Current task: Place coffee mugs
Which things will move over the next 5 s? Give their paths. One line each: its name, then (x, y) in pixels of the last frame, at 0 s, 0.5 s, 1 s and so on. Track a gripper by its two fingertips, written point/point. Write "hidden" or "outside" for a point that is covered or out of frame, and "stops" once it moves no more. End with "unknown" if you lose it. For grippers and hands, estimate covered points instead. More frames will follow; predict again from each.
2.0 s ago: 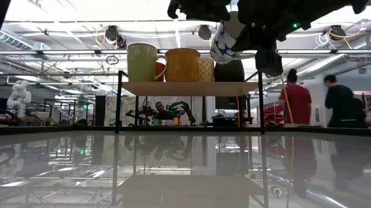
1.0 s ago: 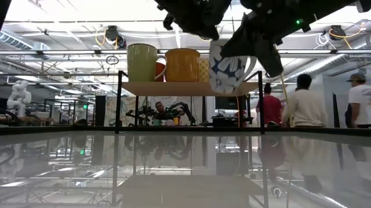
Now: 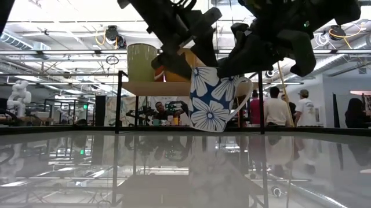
blue mug with white flowers: (215, 99) (216, 101) (211, 107) (214, 92) (218, 77) (221, 62) (221, 62) (220, 61) (220, 63) (229, 51) (243, 48)
robot's left gripper: (198, 81)/(216, 72) (196, 87)/(210, 80) (202, 82)/(202, 82) (207, 75)/(208, 75) (207, 54)/(207, 53) (208, 39)/(208, 39) (208, 38)/(208, 38) (209, 37)/(209, 37) (208, 37)/(210, 37) outside outside
robot's right gripper: (215, 74)/(215, 74) (217, 77)/(216, 77) (211, 65)/(210, 64) (233, 37)/(232, 37) (244, 44)/(243, 45) (243, 52)/(244, 51) (239, 60)/(239, 60) (235, 52)/(236, 51) (236, 52)/(236, 52) (248, 38)/(247, 39) (258, 21)/(254, 25)

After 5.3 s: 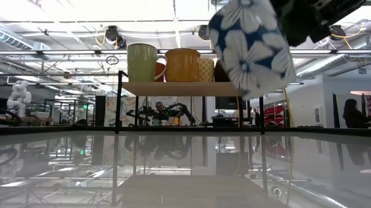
blue mug with white flowers: (251, 46) (241, 52) (241, 53) (222, 72) (198, 87) (193, 88) (194, 90) (193, 90) (202, 81) (197, 78) (202, 70)
robot's left gripper: outside (224, 11)/(210, 12) (214, 38)/(208, 40) (199, 62)/(198, 62) (193, 72)/(193, 73) (190, 75)/(190, 75) (191, 73)/(191, 74) (192, 75)/(192, 75) (200, 63)/(200, 64) (206, 58)/(206, 59) (194, 50)/(196, 57)
robot's right gripper: (263, 30)/(258, 35) (253, 36)/(248, 41) (252, 37)/(247, 41) (236, 62)/(229, 73) (215, 30)/(208, 34) (194, 61)/(190, 56) (199, 73)/(195, 69) (196, 67)/(190, 58) (211, 80)/(201, 71) (206, 76)/(205, 75) (215, 80)/(214, 79)

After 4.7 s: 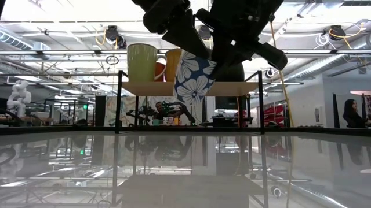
blue mug with white flowers: (195, 76) (206, 65) (222, 27) (221, 19) (219, 46) (217, 55) (216, 56) (213, 58) (207, 63) stops
orange mug: (182, 65) (182, 65) (182, 65) (182, 65) (182, 65) (182, 65) (182, 65) (182, 65) (176, 66) stops
robot's left gripper: (205, 57)/(205, 59) (174, 33)/(176, 38) (135, 48)/(137, 50) (137, 49)/(139, 49) (137, 49)/(140, 48) (137, 50)/(139, 48) (137, 50)/(139, 48) (136, 50)/(139, 48) (136, 50)/(139, 48) (136, 51)/(138, 49) (133, 54)/(135, 52)
robot's right gripper: (208, 78)/(207, 77) (220, 71)/(219, 70) (237, 28)/(236, 28) (234, 20)/(234, 19) (232, 46)/(232, 46) (226, 50)/(225, 50) (228, 52)/(228, 52) (225, 53)/(224, 53) (216, 58)/(215, 58) (216, 58)/(211, 57) (217, 52)/(212, 50)

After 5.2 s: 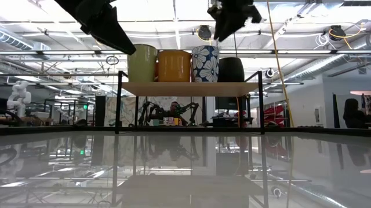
robot's left gripper: (133, 54)/(135, 52) (133, 54)/(136, 51) (133, 54)/(136, 51) (133, 54)/(136, 51) (133, 54)/(136, 51) (133, 54)/(136, 50) (131, 50)/(132, 46) (130, 48)/(129, 43) (134, 42)/(133, 36) (152, 47)/(149, 44) (155, 45)/(151, 42)
robot's right gripper: (218, 42)/(214, 41) (222, 55)/(222, 55) (219, 77)/(219, 77) (216, 74)/(216, 74) (240, 42)/(240, 42) (290, 10)/(290, 10) outside outside outside outside outside

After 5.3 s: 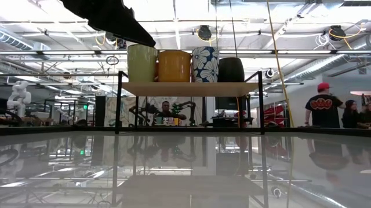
white mug with teal lattice pattern: hidden hidden hidden hidden hidden (318, 35) (304, 35) (282, 36) (267, 39) (255, 42) (245, 42)
robot's left gripper: (155, 45)/(151, 41) (155, 45)/(151, 41) (155, 45)/(151, 41) (155, 45)/(152, 42) (156, 45)/(154, 42) (160, 39)/(159, 32) (176, 42)/(176, 30) (192, 44)/(192, 26) (190, 45)/(194, 34) (190, 42)/(199, 33) (194, 39)/(198, 33)
robot's right gripper: outside outside outside outside outside (315, 24)/(314, 24) (277, 15)/(277, 15) (263, 15)/(262, 14) (256, 23)/(255, 23) (243, 16)/(242, 15) (238, 17)/(238, 17)

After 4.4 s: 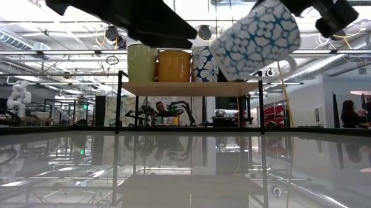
white mug with teal lattice pattern: (257, 42) (247, 42) (245, 40) (248, 39) (247, 39) (244, 36) (243, 33) (244, 32) (243, 28) (241, 48) (233, 67)
robot's left gripper: (191, 45)/(194, 35) (194, 40)/(198, 35) (195, 45)/(194, 36) (203, 39)/(203, 22) (217, 52)/(220, 33) (215, 64)/(218, 46) (217, 58)/(219, 37) (218, 54)/(220, 35) (217, 52)/(220, 36) (216, 54)/(221, 43) (214, 53)/(221, 47)
robot's right gripper: (247, 20)/(246, 19) (240, 16)/(239, 16) (238, 18)/(237, 18) (236, 13)/(236, 13) (236, 14)/(236, 13) (235, 12)/(235, 11) (234, 5)/(233, 4) (234, 5)/(232, 3) (230, 0)/outside outside outside

